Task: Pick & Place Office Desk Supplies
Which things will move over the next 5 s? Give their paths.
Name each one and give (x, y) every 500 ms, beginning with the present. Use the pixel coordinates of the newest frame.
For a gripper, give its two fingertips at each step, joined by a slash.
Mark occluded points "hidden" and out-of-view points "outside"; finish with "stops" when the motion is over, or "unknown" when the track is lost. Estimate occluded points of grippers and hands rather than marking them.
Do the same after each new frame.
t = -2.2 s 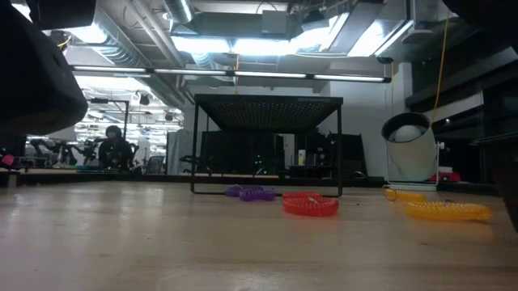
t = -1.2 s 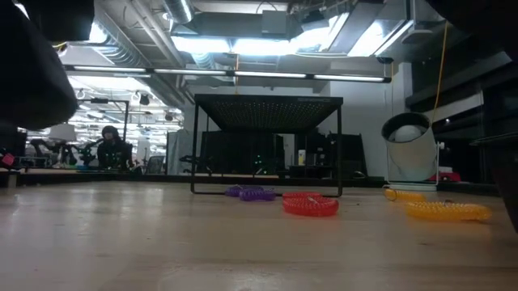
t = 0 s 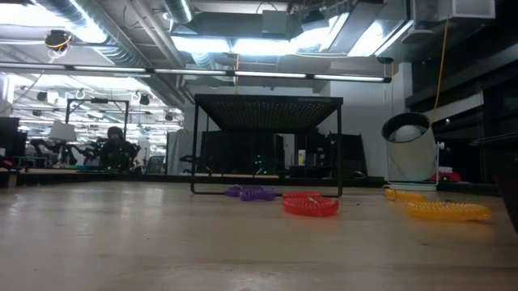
robot's left gripper: outside (209, 56)/(209, 56) (226, 75)/(226, 75) (104, 68)/(103, 68) (1, 68)/outside outside outside outside outside outside outside
robot's right gripper: outside (266, 12)/(293, 19) (199, 16)/(236, 41) (137, 51)/(145, 57) outside/(80, 58) outside/(80, 60) (16, 3)/(87, 66) (21, 11)/(87, 71) (16, 7)/(84, 69) stops

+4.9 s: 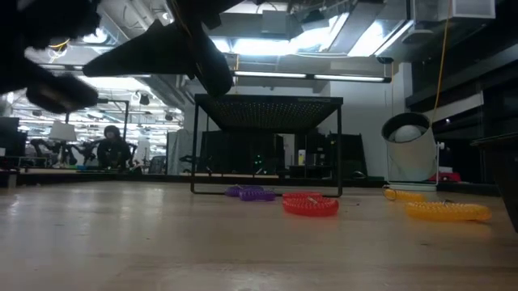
green plastic basket: hidden hidden hidden (81, 161) (121, 171) (136, 171) stops
robot's left gripper: outside outside (54, 183)/(54, 183) (112, 181)/(111, 181) (132, 179)/(131, 179) (129, 168)/(129, 168) (92, 104)/(88, 102) outside outside outside outside
robot's right gripper: (16, 8)/(84, 71) (16, 9)/(85, 72) (16, 8)/(85, 71) outside/(75, 38) outside/(73, 5) outside/(72, 4) outside/(74, 8) outside/(78, 15) outside/(74, 11) stops

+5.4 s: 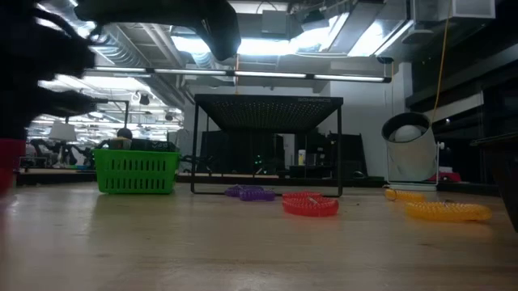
red plastic basket: (2, 167) (48, 169) (53, 169) stops
yellow coil keychain: (448, 212) (448, 212) (448, 212) (448, 212) (448, 212) (448, 212) (448, 212) (448, 212) (448, 212) (448, 211) (422, 192)
robot's left gripper: (1, 180)/(0, 180) (108, 168)/(108, 168) (119, 138)/(109, 135) (178, 0)/outside outside (144, 45)/(134, 37) (144, 41)/(133, 32) (143, 63)/(131, 56) (132, 73)/(118, 65) stops
robot's right gripper: outside/(76, 13) outside/(79, 15) outside/(71, 4) outside outside outside (449, 146)/(462, 152) (410, 126)/(424, 139) (436, 186)/(451, 190) (450, 221)/(464, 219) (440, 218)/(443, 218)

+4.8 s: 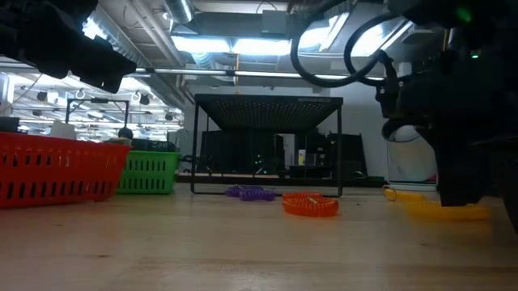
yellow coil keychain: (447, 211) (386, 162) (409, 5) hidden hidden hidden hidden hidden hidden hidden hidden
yellow coil keychain: (405, 196) (405, 196) (405, 196) (405, 196) (405, 196) (405, 196) (405, 196) (405, 196) (405, 189) (402, 183) (398, 149)
robot's left gripper: (132, 71)/(119, 63) (132, 70)/(118, 62) (128, 77)/(113, 70) (129, 78)/(114, 71) (130, 81)/(116, 74) (130, 80)/(116, 74) (130, 80)/(116, 73) (127, 80)/(113, 73) (126, 85)/(111, 79) stops
robot's right gripper: (447, 221)/(458, 219) (392, 173)/(393, 173) (429, 13)/(428, 15) outside outside (416, 28)/(412, 65) (373, 133)/(375, 135) (397, 197)/(396, 193) (392, 203)/(393, 199) (383, 201)/(384, 200) (365, 160)/(365, 161)

